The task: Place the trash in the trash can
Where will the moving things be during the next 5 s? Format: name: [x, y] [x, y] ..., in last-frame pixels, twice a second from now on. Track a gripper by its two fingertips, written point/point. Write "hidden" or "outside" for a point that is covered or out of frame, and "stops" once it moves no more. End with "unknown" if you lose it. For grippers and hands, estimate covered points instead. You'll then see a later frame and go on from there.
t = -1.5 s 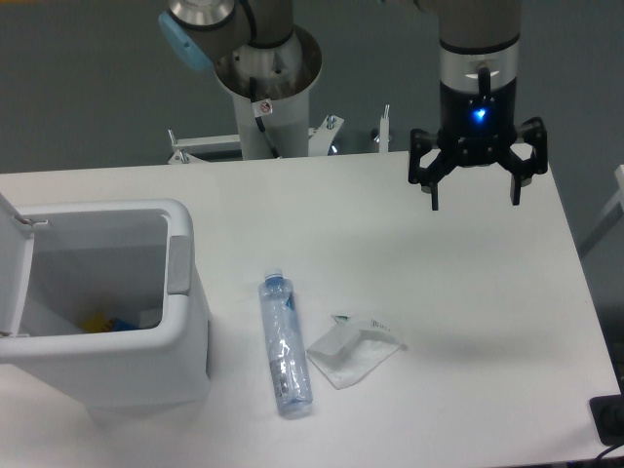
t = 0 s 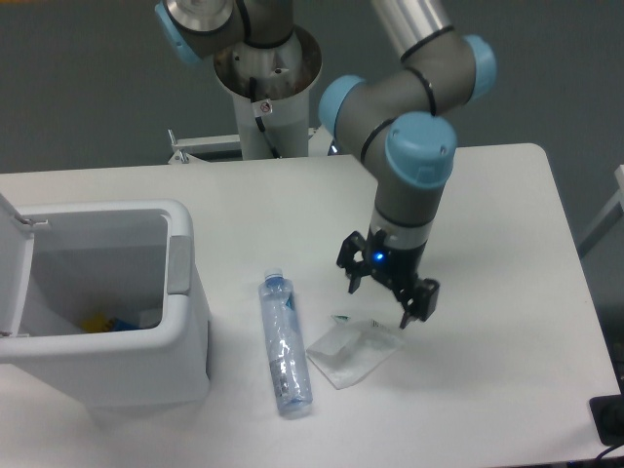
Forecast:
white plastic wrapper: [354, 350] [356, 351] [359, 353] [354, 352] [343, 349] [198, 300] [90, 269] [110, 304] [114, 312] stops
gripper: [407, 319]/[359, 287] [371, 346]/[330, 311] [355, 345]/[333, 326] [352, 339]/[352, 339] [338, 336]/[338, 336] [119, 244]/[119, 244] [75, 247]/[32, 226] [120, 232]/[35, 197] [344, 332]/[276, 330] [363, 367]/[305, 375] [337, 392]/[281, 397]

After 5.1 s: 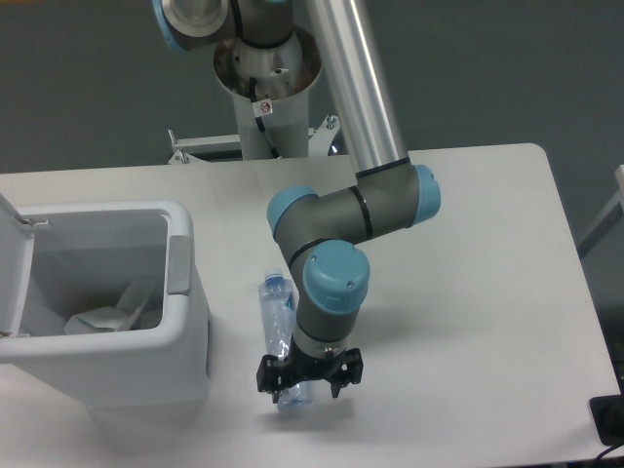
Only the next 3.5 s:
clear plastic water bottle: [285, 345] [285, 345] [287, 342] [315, 359] [306, 361] [255, 351] [167, 332] [90, 316]
gripper: [332, 392]/[277, 397] [322, 391]/[269, 395] [311, 396]/[280, 398] [321, 402]/[288, 404] [400, 436]/[354, 438] [247, 374]/[183, 362] [105, 351]/[48, 333] [119, 328]/[25, 296]

